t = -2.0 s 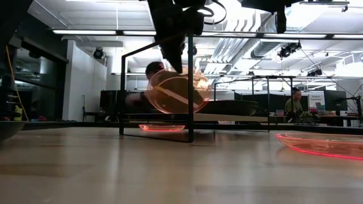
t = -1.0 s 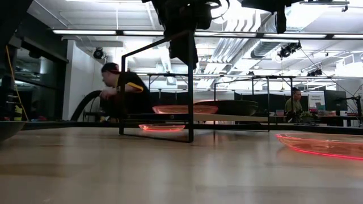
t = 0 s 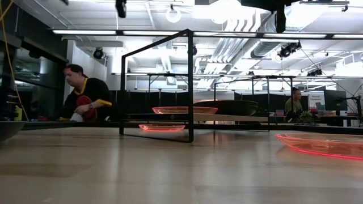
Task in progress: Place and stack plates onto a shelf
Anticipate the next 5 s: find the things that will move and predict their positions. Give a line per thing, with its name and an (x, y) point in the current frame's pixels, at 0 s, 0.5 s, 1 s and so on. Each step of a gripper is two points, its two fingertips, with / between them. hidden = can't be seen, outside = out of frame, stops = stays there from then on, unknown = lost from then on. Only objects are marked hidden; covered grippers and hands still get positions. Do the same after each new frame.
translucent pink plate: (337, 146) (337, 146) (337, 146) (337, 146) (338, 146) (321, 145) (315, 148) (311, 140) (294, 95) (276, 50) (257, 21)
robot's right gripper: (242, 3)/(242, 3) (261, 27)/(263, 34) outside outside outside (334, 107)/(334, 107) (326, 96)/(327, 97) (312, 131)/(323, 142) (309, 151)/(311, 153) (300, 114)/(300, 114) (256, 46)/(256, 46)

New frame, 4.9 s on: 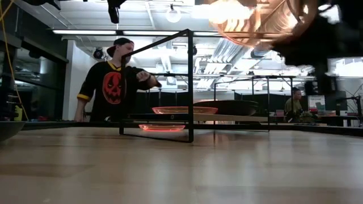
translucent pink plate: (262, 15) (237, 45) (212, 74) (187, 104) (185, 108) stops
translucent pink plate: (162, 127) (162, 127) (162, 127) (162, 127) (162, 127) (162, 127) (162, 127) (162, 127) (160, 126) (155, 122) (161, 83)
robot's left gripper: outside outside outside outside outside (145, 47)/(150, 42) (141, 105)/(147, 102) (135, 126)/(143, 124) (139, 129)/(146, 127) (137, 122)/(137, 122) (140, 70)/(140, 70)
robot's right gripper: (271, 49)/(271, 49) (230, 73)/(230, 73) (214, 90)/(214, 90) (210, 90)/(215, 94) (214, 58)/(226, 69) (228, 43)/(240, 54) (232, 46)/(244, 57) stops

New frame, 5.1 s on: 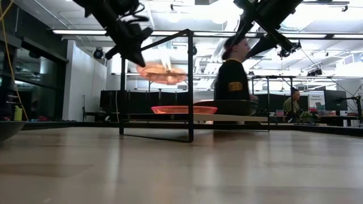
translucent pink plate: (162, 74) (185, 81) (182, 91) (182, 102) (184, 109) stops
robot's left gripper: (145, 66)/(145, 66) (165, 72)/(165, 72) (166, 82)/(166, 82) (164, 84)/(169, 82) (160, 32)/(164, 25) (124, 5)/outside (117, 13)/(114, 1) (98, 36)/(90, 26) (78, 78)/(65, 73) (42, 105)/(23, 102) (30, 125)/(9, 126)

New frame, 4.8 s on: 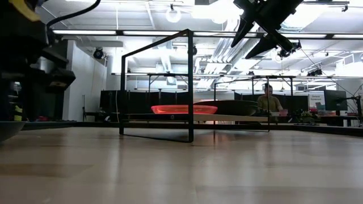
dark plate: (3, 130) (3, 130) (7, 134) (27, 2) (146, 2) (189, 52) (216, 87) (220, 99) (225, 101) stops
robot's left gripper: (33, 120)/(12, 120) (28, 133)/(6, 135) (25, 135)/(23, 134) (37, 2)/(37, 2) (148, 12)/(148, 12) (178, 76)/(178, 76) (191, 88)/(191, 88) (194, 82)/(197, 81) (192, 58)/(197, 53) outside outside
robot's right gripper: (233, 47)/(245, 58) (233, 48)/(245, 58) (233, 48)/(245, 58) (233, 48)/(245, 58) (222, 29)/(232, 42) outside/(238, 1) outside/(237, 6) outside/(236, 8) stops

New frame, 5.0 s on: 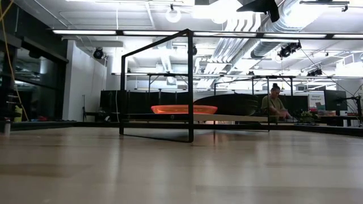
robot's left gripper: outside outside outside outside (90, 1)/(90, 1) (92, 13)/(92, 13) (93, 21)/(93, 21) (93, 21)/(93, 21) (93, 21)/(93, 21) (90, 22)/(90, 22) (86, 42)/(86, 42)
robot's right gripper: outside/(236, 10) outside/(236, 10) outside/(236, 10) outside/(236, 9) outside/(234, 6) outside/(234, 6) (248, 1)/(250, 13) (279, 22)/(279, 22) (288, 47)/(288, 47) (290, 48)/(290, 48) (291, 44)/(291, 44)

